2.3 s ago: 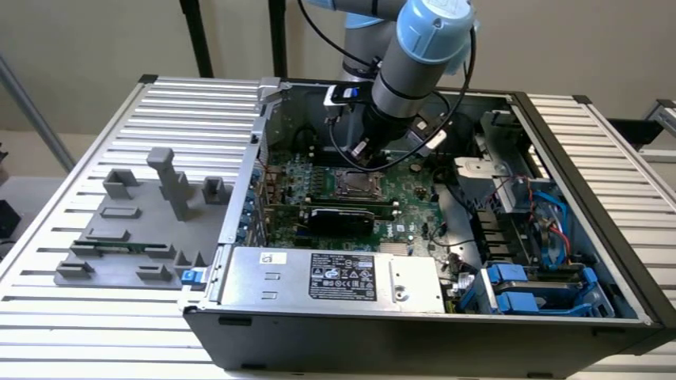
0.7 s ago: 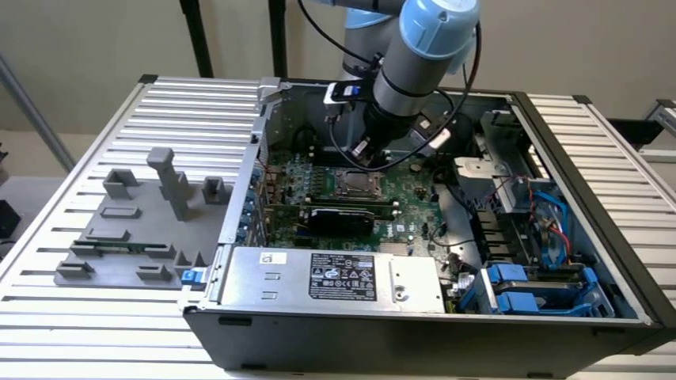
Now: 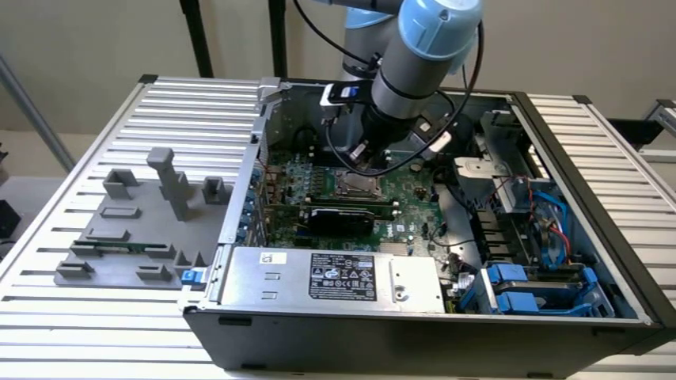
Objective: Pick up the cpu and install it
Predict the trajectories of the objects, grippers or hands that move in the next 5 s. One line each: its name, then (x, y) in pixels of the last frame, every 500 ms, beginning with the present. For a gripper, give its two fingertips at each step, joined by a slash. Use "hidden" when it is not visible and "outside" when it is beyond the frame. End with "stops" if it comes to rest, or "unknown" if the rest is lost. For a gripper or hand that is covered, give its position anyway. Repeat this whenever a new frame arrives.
metal CPU socket lever: (344, 164) (344, 165) (344, 166) (344, 168) (343, 170) (341, 172) (340, 174) (338, 176) stops
gripper: (364, 166)/(364, 166) (363, 168)/(363, 168) (362, 170)/(362, 169) (361, 172)/(361, 172) (358, 175)/(358, 175) (352, 178)/(352, 178) (345, 181)/(346, 181) (342, 184)/(342, 183) (340, 187)/(340, 187) (337, 190)/(337, 190) (335, 190)/(335, 190)

